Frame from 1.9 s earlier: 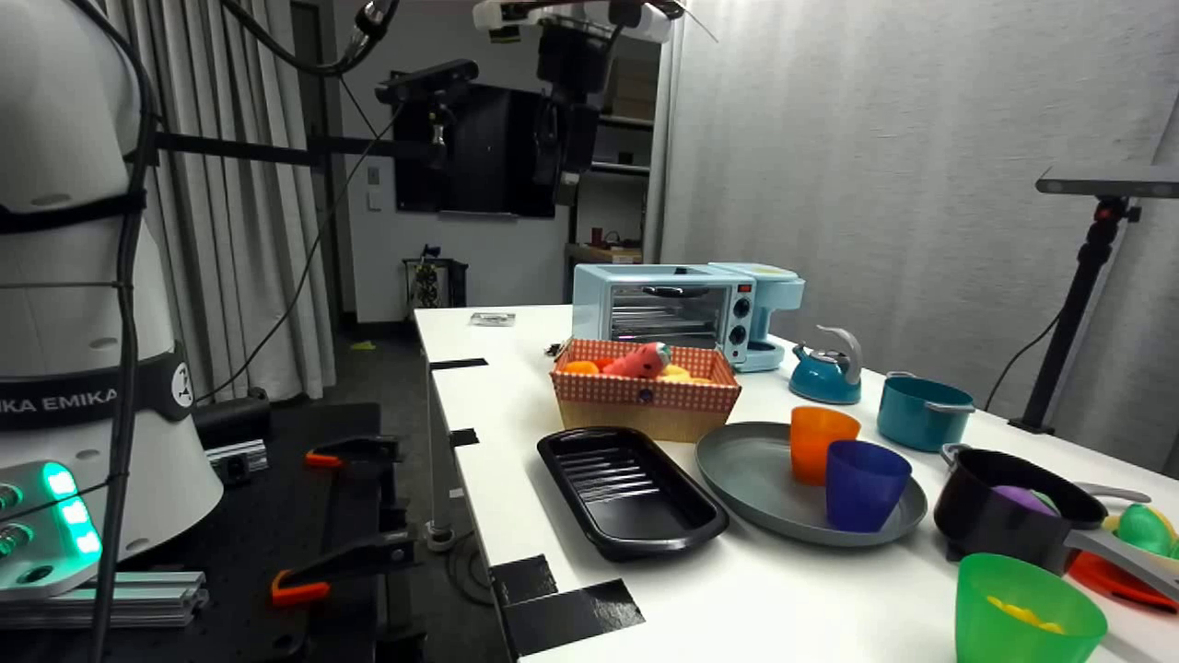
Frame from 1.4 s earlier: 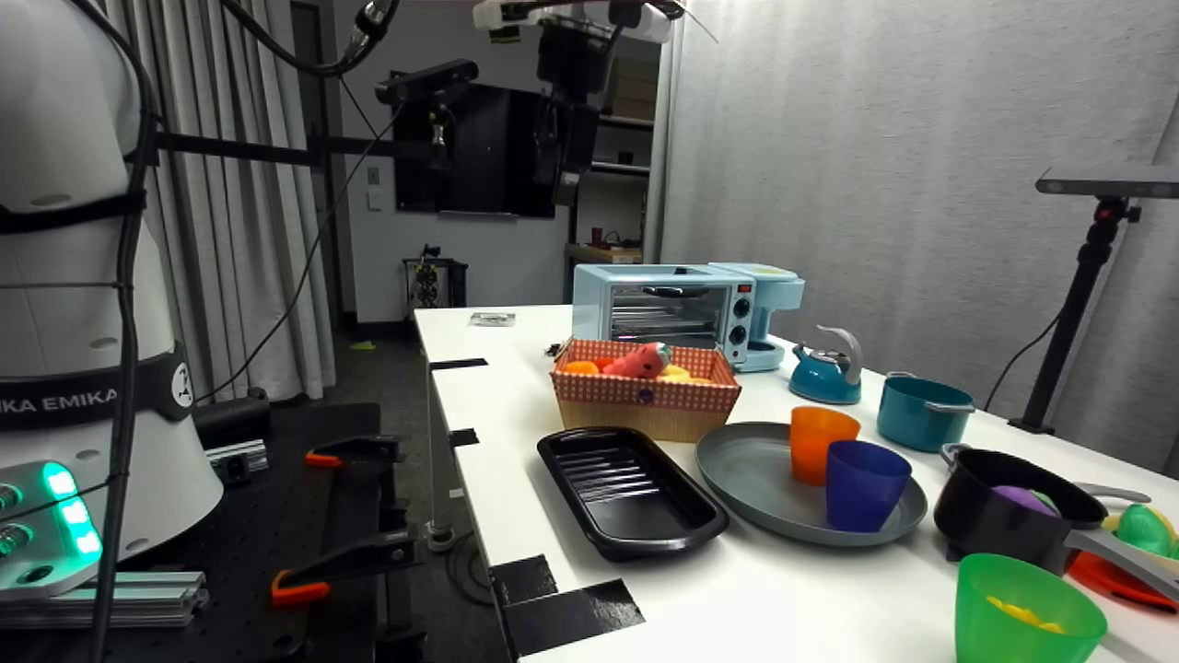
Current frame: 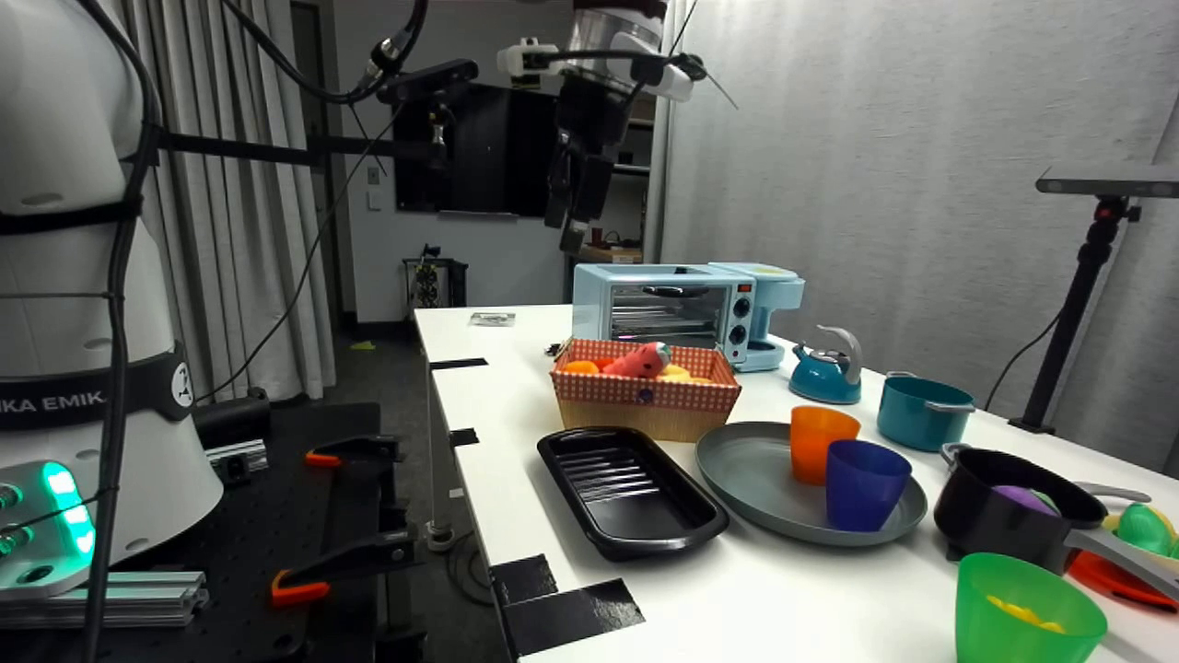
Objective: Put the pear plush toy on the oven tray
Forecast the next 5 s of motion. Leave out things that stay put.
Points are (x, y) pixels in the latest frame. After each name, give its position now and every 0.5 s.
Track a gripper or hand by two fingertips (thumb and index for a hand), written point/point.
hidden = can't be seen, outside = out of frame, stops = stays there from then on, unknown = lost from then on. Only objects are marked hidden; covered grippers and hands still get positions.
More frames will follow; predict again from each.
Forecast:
watermelon slice plush toy: (634, 367) (634, 367) (634, 367) (634, 367) (634, 367) (633, 369) (629, 371) (621, 345) (613, 320) (634, 290) (669, 280)
operator's hand: outside (142, 182)/(162, 199) (148, 178)/(190, 192) (162, 186)/(204, 199) (173, 193)/(214, 208) (170, 196)/(203, 213) (157, 182)/(188, 201) outside outside outside outside
gripper: (569, 251)/(554, 228) (595, 299)/(573, 273) (630, 331)/(598, 309) (651, 350)/(613, 329) (676, 358)/(634, 339) (674, 375)/(642, 360) (663, 373)/(654, 369) (647, 356)/(641, 354) (644, 310)/(637, 309) (664, 269)/(657, 270) (697, 259)/(690, 260)

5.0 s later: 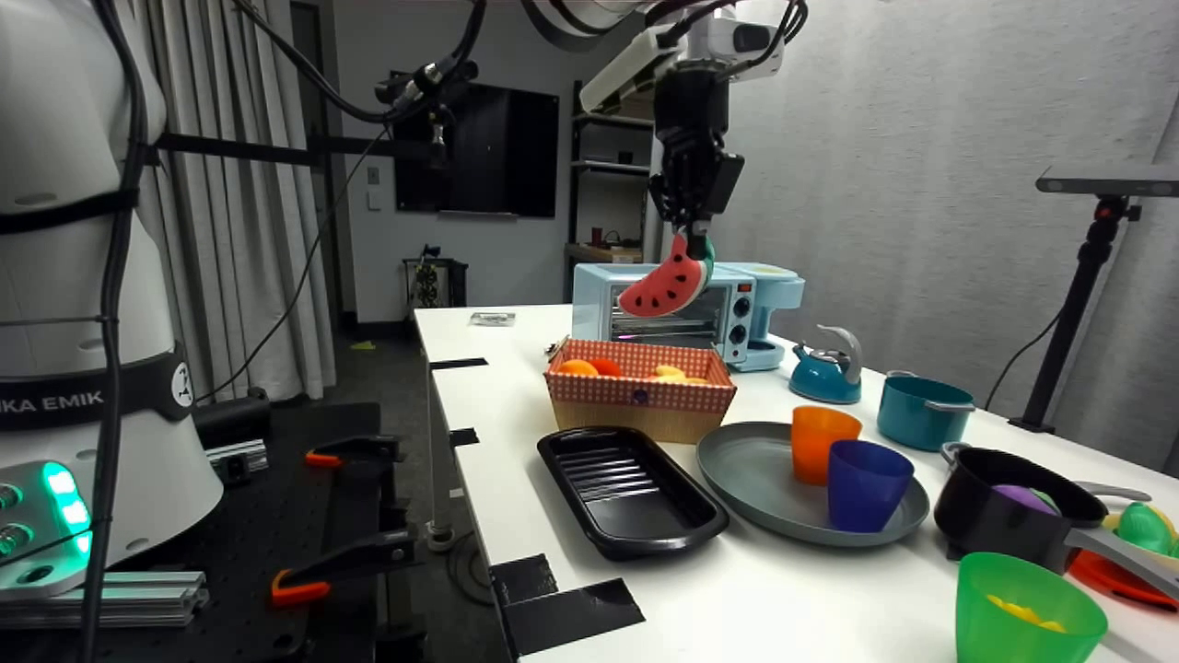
watermelon slice plush toy: (669, 280) (647, 346) (626, 411) (612, 454) stops
gripper: (697, 259)/(690, 260) (702, 284)/(695, 285) (706, 295)/(684, 297) (720, 293)/(671, 297) (718, 304)/(666, 308) (701, 310)/(650, 313) (681, 321)/(629, 323) (680, 322)/(623, 328) (684, 317)/(627, 324) (684, 317)/(627, 324) (674, 335)/(617, 339)

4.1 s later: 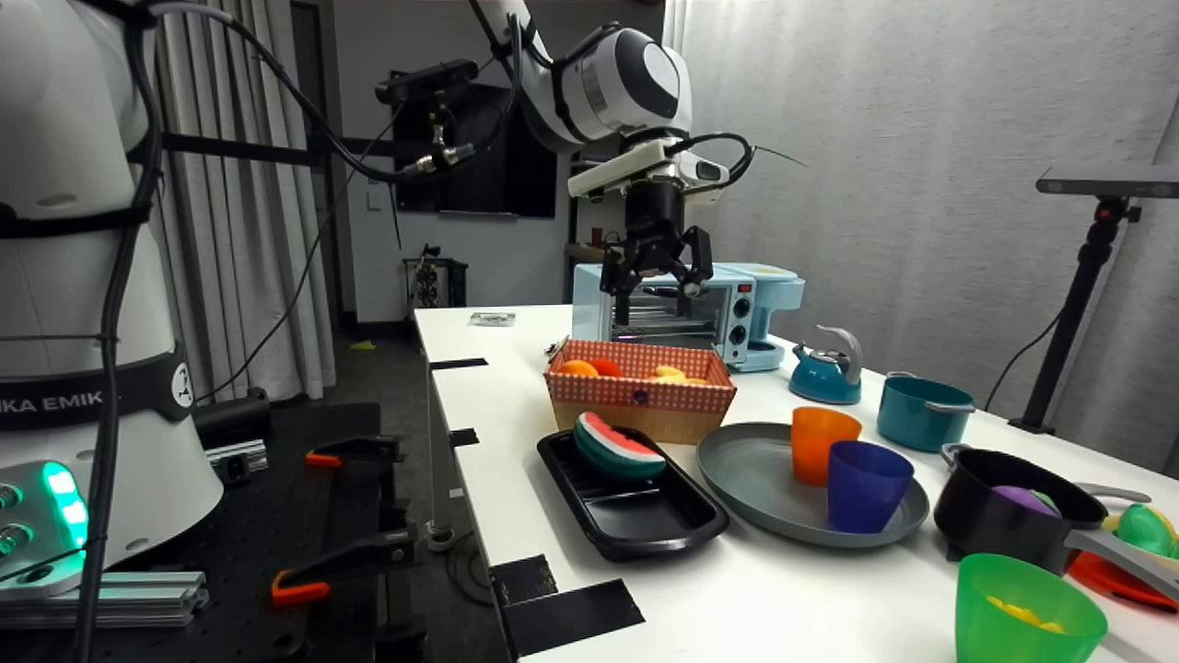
gripper: (684, 317)/(627, 324) (683, 318)/(626, 326) (669, 340)/(613, 343) (655, 352)/(603, 349) (665, 361)/(615, 355) (664, 376)/(615, 368) (660, 392)/(612, 380) (654, 406)/(609, 392) (638, 414)/(616, 407) (628, 406)/(620, 403) (633, 371)/(625, 370)

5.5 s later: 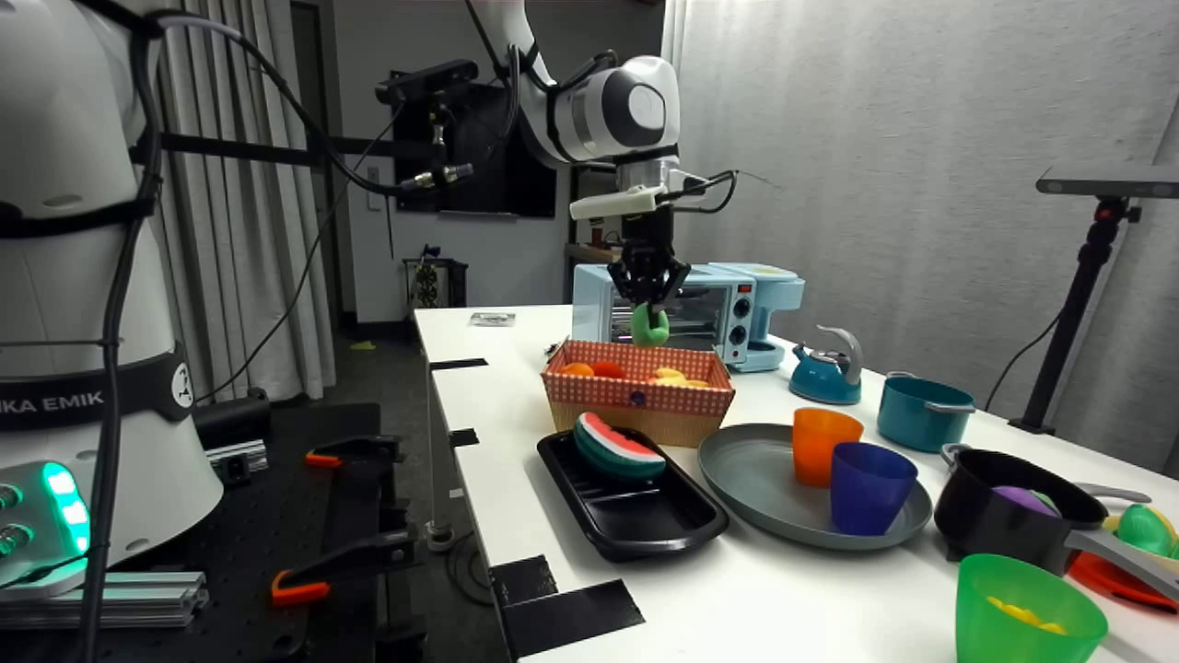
green pear plush toy: (648, 324) (697, 294) (746, 263) (765, 273) (760, 293) (755, 314) (772, 331) (785, 343) (785, 352) (736, 409) (667, 482)
gripper: (653, 327)/(645, 326) (700, 288)/(691, 288) (748, 265)/(739, 265) (767, 272)/(758, 272) (761, 297)/(753, 296) (752, 318)/(746, 316) (768, 338)/(761, 336) (782, 349)/(776, 346) (784, 357)/(776, 353) (791, 362)/(764, 348) (796, 358)/(760, 341)

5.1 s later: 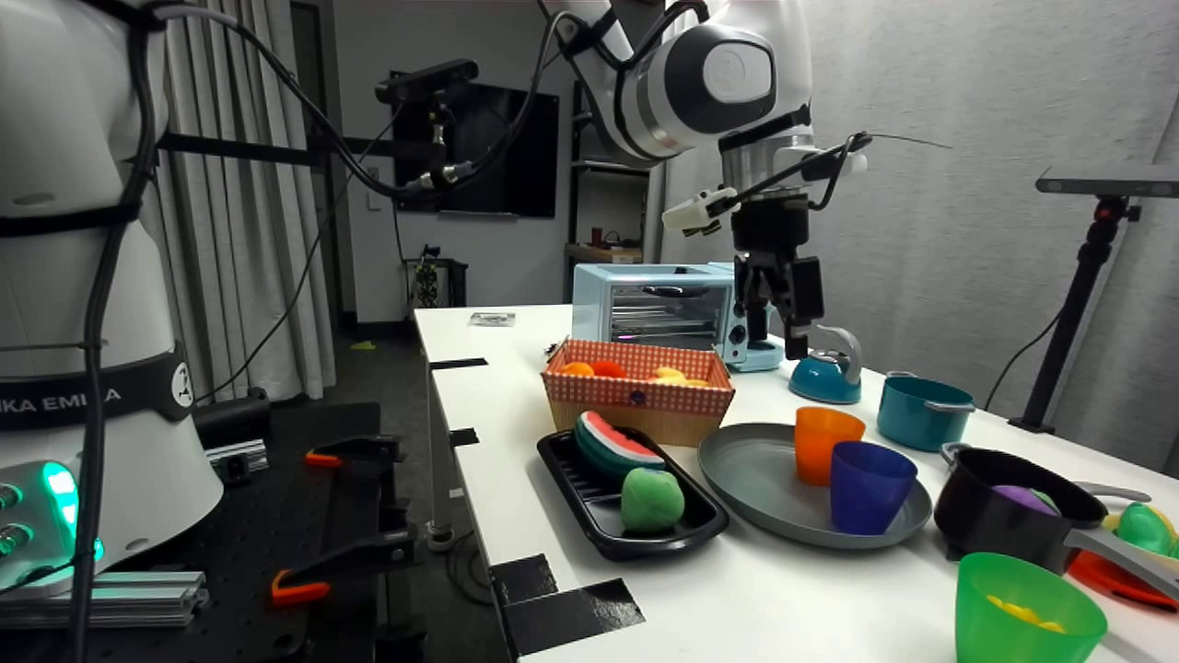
gripper: (796, 358)/(759, 342) (790, 359)/(755, 342) (769, 351)/(736, 333) (739, 346)/(709, 329) (700, 350)/(675, 332) (688, 373)/(669, 348) (690, 392)/(677, 361) (683, 397)/(673, 366) (679, 356)/(666, 339) (677, 340)/(661, 326) (664, 356)/(652, 343)

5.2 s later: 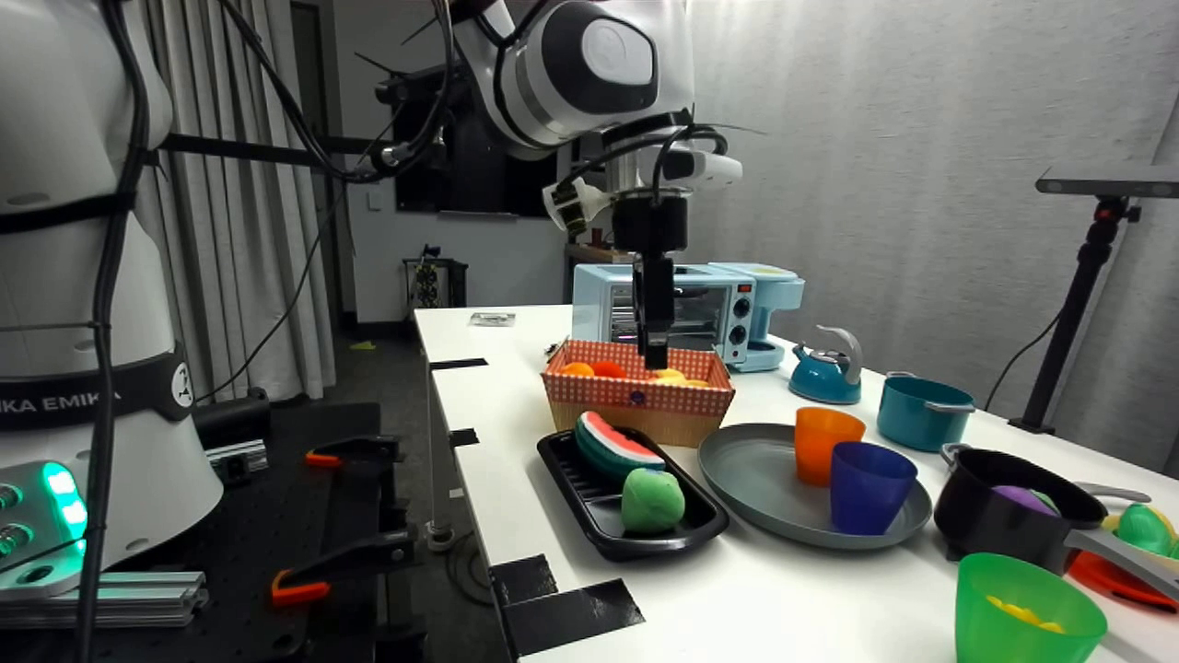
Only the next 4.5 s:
gripper: (657, 368)/(648, 354) (671, 407)/(667, 388) (666, 443)/(665, 420) (659, 450)/(656, 428) (646, 460)/(645, 437) (640, 467)/(641, 443) (635, 471)/(640, 447) (623, 472)/(630, 450) (616, 476)/(622, 460) (619, 474)/(620, 470)

